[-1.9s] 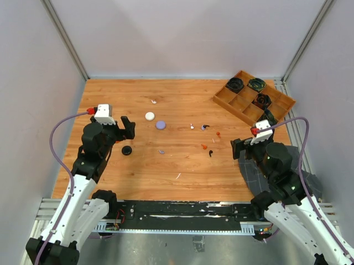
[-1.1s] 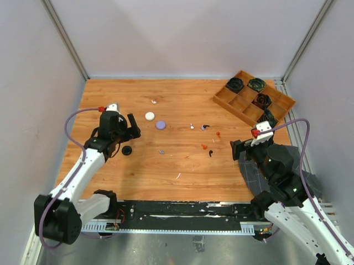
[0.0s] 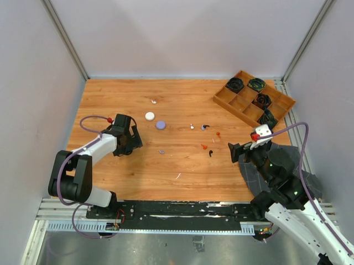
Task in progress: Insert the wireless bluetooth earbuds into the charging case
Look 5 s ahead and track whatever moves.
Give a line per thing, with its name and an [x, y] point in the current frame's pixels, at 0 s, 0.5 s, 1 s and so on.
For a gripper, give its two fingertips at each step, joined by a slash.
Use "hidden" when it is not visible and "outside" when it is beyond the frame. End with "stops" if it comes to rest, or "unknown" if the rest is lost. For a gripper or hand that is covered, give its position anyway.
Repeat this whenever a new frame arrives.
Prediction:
black round charging case: [127, 150] [141, 147] [142, 147] [143, 147] [144, 147] hidden hidden hidden [175, 139] [177, 139] [178, 139]
robot's left gripper: [122, 152]/[139, 146] [136, 144]/[153, 143] [138, 137]/[156, 136] [136, 144]/[153, 143] [138, 147]/[153, 147] [140, 148]/[151, 148] [142, 147]/[151, 147] [157, 138]/[166, 140] [171, 137]/[180, 143] [175, 136]/[183, 144] [176, 136]/[184, 144]
robot's right gripper: [229, 142]/[251, 134] [229, 142]/[250, 134] [229, 142]/[250, 134] [229, 143]/[250, 134] [229, 143]/[250, 134] [228, 143]/[250, 134] [224, 144]/[245, 134] [209, 148]/[226, 135] [192, 145]/[207, 132] [183, 142]/[191, 136] [179, 140]/[185, 136]

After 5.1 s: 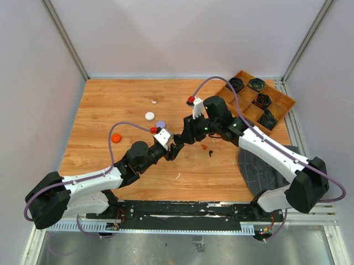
black round charging case: [178, 139] [178, 139] [180, 137] [180, 138] [175, 139] [172, 142] [171, 142] [170, 142] [169, 144] [167, 145] [165, 146]
robot's left gripper: [176, 136]/[184, 144] [176, 136]/[184, 143] [172, 134]/[183, 146] [171, 136]/[177, 149] [173, 140]/[175, 150] [173, 140]/[175, 148] [173, 142]/[174, 148] [173, 143]/[174, 149] [172, 145]/[173, 149] [168, 146]/[170, 150] [167, 146]/[168, 151]
robot's right gripper: [179, 140]/[184, 137] [179, 141]/[181, 140] [181, 137]/[183, 135] [182, 140]/[183, 137] [178, 142]/[178, 138] [176, 144]/[176, 141] [174, 145]/[174, 142] [173, 145]/[172, 141] [173, 146]/[172, 142] [171, 147]/[171, 134] [167, 149]/[168, 134]

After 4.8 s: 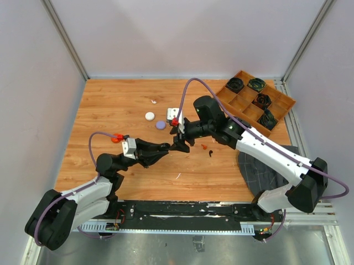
robot's right gripper: [169, 149]/[169, 134] [167, 148]/[168, 134] [167, 144]/[169, 130] [178, 141]/[186, 127] [206, 150]/[217, 145] [209, 153]/[217, 150] [208, 152]/[214, 150] [207, 152]/[212, 151] stops

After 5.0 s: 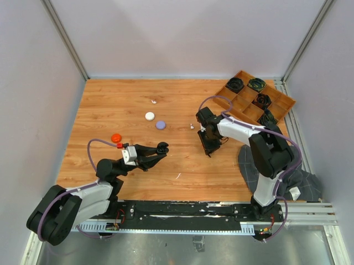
black round charging case: [163, 148] [162, 147] [160, 144] [159, 141] [159, 137] stops
robot's left gripper: [165, 149]/[166, 154] [164, 148]/[166, 153] [162, 145]/[164, 150] [161, 141]/[163, 145] [161, 138]/[164, 143] [161, 138]/[163, 142] [160, 137]/[162, 142] [160, 137]/[162, 142] [159, 137]/[162, 142] [159, 137]/[161, 141] [160, 139]/[162, 144]
robot's right gripper: [206, 153]/[210, 152] [205, 153]/[207, 152] [195, 135]/[197, 134] [182, 121]/[184, 119] [170, 130]/[171, 128] [161, 135]/[162, 133] [160, 135]/[161, 132] [158, 135]/[159, 132] [157, 136]/[158, 133] [158, 137]/[160, 134] [165, 139]/[168, 133]

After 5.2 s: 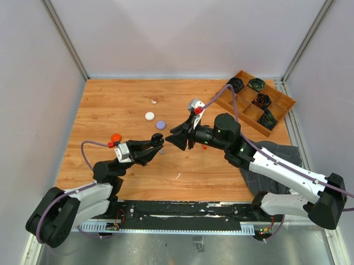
robot's right gripper: [165, 138]/[169, 131] [162, 138]/[166, 135] [161, 140]/[164, 137] [160, 139]/[162, 137] [160, 138]/[162, 137] [162, 136]/[164, 135] [163, 140]/[164, 138] [162, 142]/[163, 140] [160, 147]/[161, 145] [162, 149]/[162, 147] [162, 144]/[163, 141]

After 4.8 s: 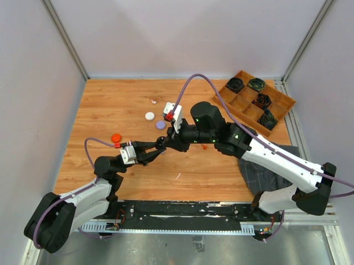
robot's right gripper: [163, 144]/[164, 142] [162, 144]/[163, 142] [162, 146]/[163, 143] [161, 147]/[162, 145] [159, 149]/[161, 143] [161, 148]/[163, 140] [167, 140]/[170, 133] [190, 121]/[194, 117] [208, 123]/[212, 121] [205, 124]/[209, 122] [204, 128]/[208, 126]

